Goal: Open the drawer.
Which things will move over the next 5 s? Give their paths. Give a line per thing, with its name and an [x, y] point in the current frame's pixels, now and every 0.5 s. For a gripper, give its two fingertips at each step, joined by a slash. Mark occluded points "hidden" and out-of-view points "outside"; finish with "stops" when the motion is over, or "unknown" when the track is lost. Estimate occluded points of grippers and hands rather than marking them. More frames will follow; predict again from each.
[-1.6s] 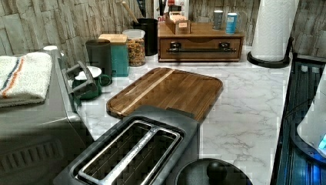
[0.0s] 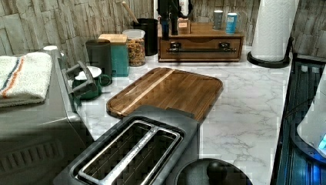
black robot gripper: [166, 40]/[175, 35] [176, 39]/[181, 34] [187, 39]/[188, 34] [195, 43]/[194, 37] [202, 52]/[199, 44] [204, 53]/[201, 46] [202, 50]/[200, 44] [201, 48]/[200, 43] [200, 48]/[199, 44] [200, 50]/[199, 46] [201, 54]/[200, 50]

